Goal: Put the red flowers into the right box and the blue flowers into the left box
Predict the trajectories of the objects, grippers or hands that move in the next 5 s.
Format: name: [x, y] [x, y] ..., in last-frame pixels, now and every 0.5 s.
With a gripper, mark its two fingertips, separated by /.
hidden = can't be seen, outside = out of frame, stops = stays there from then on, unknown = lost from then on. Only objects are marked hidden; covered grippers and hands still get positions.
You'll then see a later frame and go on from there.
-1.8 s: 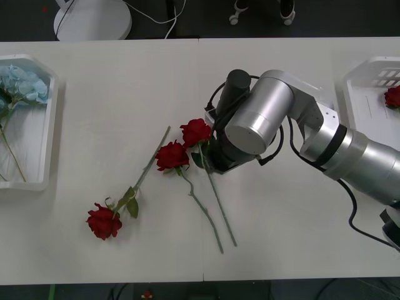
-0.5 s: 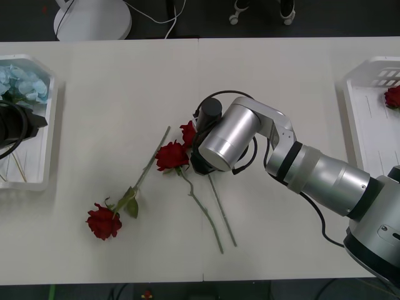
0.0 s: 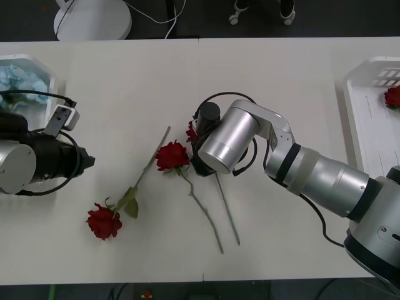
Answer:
red rose with straight stem: [215, 171] [222, 150] [330, 101] [396, 73] [399, 77] [394, 93] [390, 109] [388, 119] [388, 119] [388, 119] hidden
red rose with leafy stem: [128, 191] [128, 191] [128, 191] [129, 192] [131, 194] [128, 175] [124, 155] [121, 146] [117, 153] [115, 158] [115, 158]
robot's left gripper: [91, 161]/[61, 151] [124, 179]/[101, 160] [130, 198]/[110, 178] [126, 209]/[105, 189] [128, 217]/[113, 201] [123, 210]/[123, 210] [126, 181]/[126, 181] [127, 154]/[127, 154] [130, 152]/[130, 152] [133, 130]/[119, 155] [133, 126]/[103, 135]
robot's right gripper: [210, 163]/[211, 162] [220, 140]/[221, 140] [348, 79]/[348, 79] outside outside outside [396, 91]/outside [339, 87]/[367, 77] [305, 103]/[325, 87] [293, 129]/[305, 104] [256, 178]/[286, 164]

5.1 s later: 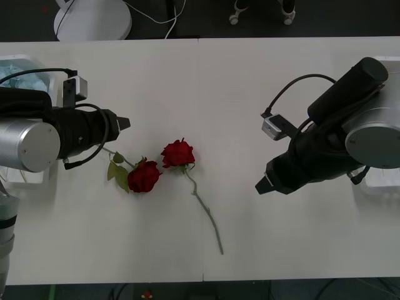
red rose with bent stem: [193, 188] [193, 188] [193, 188] [193, 188] [193, 188] [193, 188] [194, 184] [197, 179] [200, 176] [263, 130] [340, 74]
red rose with leafy stem: [116, 158] [116, 158] [116, 158] [116, 158] [116, 158] [116, 158] [117, 148] [122, 142] [128, 138] [127, 106] [125, 66]
robot's left gripper: [126, 123]/[95, 130] [86, 134]/[54, 116] [69, 152]/[53, 115] [86, 163]/[74, 130] [101, 166]/[93, 134] [111, 166]/[106, 138] [109, 148]/[109, 148] [109, 147]/[109, 146] [120, 141]/[119, 141] [126, 124]/[126, 124] [130, 84]/[129, 84]
robot's right gripper: [260, 187]/[290, 170] [235, 189]/[272, 179] [205, 183]/[241, 175] [190, 183]/[224, 176] [187, 192]/[219, 179] [186, 194]/[217, 181] [189, 197]/[219, 183] [195, 194]/[213, 185] [204, 186]/[204, 185] [234, 148]/[235, 148] [339, 87]/[339, 86]

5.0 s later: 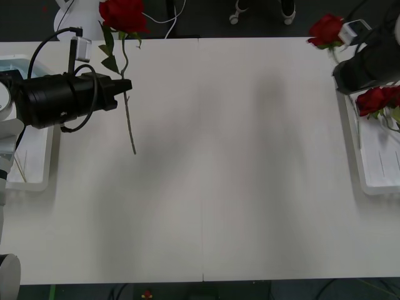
red rose with bent stem: [340, 74] hidden [398, 84] [397, 85] [397, 85] hidden hidden hidden hidden hidden hidden
red rose with leafy stem: [125, 66] [161, 72] [214, 83] [225, 84] [226, 82] [226, 79] [225, 78] [225, 78] [227, 79] [231, 80] [235, 82]
robot's left gripper: [130, 84]/[129, 84] [173, 89]/[173, 89] [227, 96]/[227, 96] [241, 100]/[241, 100] [240, 95]/[240, 95] [241, 91]/[240, 91] [241, 90]/[240, 91] [240, 90]/[240, 90] [240, 89]/[239, 90] [245, 85]/[234, 92] [216, 85]/[200, 93]
robot's right gripper: [339, 87]/[339, 86] outside outside outside [350, 121]/[373, 111] [314, 141]/[323, 133] [266, 157]/[275, 147] [247, 157]/[254, 152] [248, 156]/[249, 156] stops

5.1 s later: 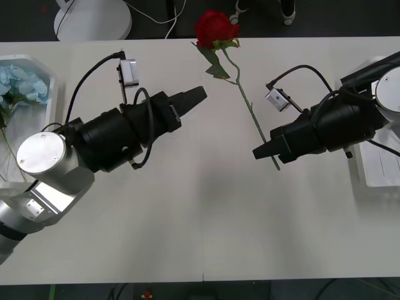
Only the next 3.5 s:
red rose with leafy stem: [236, 82] [333, 72] [399, 57] hidden hidden hidden hidden hidden
robot's left gripper: [201, 92]/[185, 96] [142, 112]/[127, 95] [125, 137]/[116, 102] [125, 141]/[117, 105] stops
robot's right gripper: [255, 153]/[255, 153] [344, 133]/[344, 133] outside outside outside outside [344, 114]/[349, 89] [310, 122]/[309, 92]

